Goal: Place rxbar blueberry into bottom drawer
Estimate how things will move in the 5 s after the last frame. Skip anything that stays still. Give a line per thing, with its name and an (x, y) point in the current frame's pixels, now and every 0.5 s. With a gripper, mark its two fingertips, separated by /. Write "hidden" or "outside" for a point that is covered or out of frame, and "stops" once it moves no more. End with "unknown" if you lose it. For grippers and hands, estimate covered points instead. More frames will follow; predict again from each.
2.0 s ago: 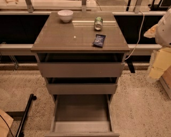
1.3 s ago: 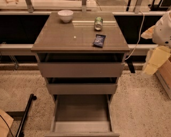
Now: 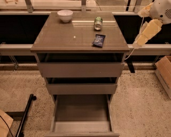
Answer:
robot gripper with yellow fingers: (135, 46)/(138, 14) (119, 45)/(129, 19) (104, 40)/(121, 22) (97, 40)/(114, 24) (93, 43)/(108, 30) (90, 46)/(104, 35) (87, 46)/(102, 36) (86, 46)/(99, 37) (87, 45)/(98, 37) (88, 44)/(96, 37) (89, 43)/(95, 38)

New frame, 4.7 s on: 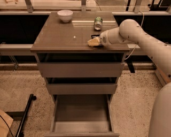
robot gripper with yellow fingers: (88, 43)/(96, 37) (90, 43)/(95, 38) (91, 42)/(95, 38) (92, 41)/(94, 39) (92, 41)/(94, 39) (92, 41)/(94, 39) (92, 41)/(94, 39) (91, 42)/(95, 38) (88, 45)/(98, 37) (86, 46)/(100, 35) (87, 46)/(101, 35)

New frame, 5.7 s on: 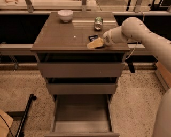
dark blue rxbar blueberry: (96, 41) (96, 41) (95, 41) (97, 38) (100, 41) (107, 49) (112, 61) (113, 71) (107, 76) (100, 90) (98, 96)
robot gripper with yellow fingers: (88, 47)/(101, 36) (92, 45)/(98, 39) (94, 43)/(96, 40) (95, 40)/(98, 36) (100, 43)/(103, 39) (107, 51)/(110, 46) (113, 64)/(116, 58) (114, 73)/(118, 67) (107, 79)/(111, 72) (100, 93)/(104, 87) (98, 98)/(102, 93)

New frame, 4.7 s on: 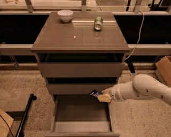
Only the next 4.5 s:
dark blue rxbar blueberry: (98, 95) (96, 97) (90, 99) (88, 102) (88, 105) (87, 106) (87, 108) (88, 115) (89, 121) (89, 126)
robot gripper with yellow fingers: (98, 98)/(102, 92) (96, 99)/(100, 93) (90, 102)/(94, 96) (88, 105)/(92, 99) (88, 107)/(92, 102) (88, 108)/(91, 104) (87, 110)/(90, 106) (86, 114)/(91, 109) (85, 117)/(93, 113) (84, 119)/(94, 115)

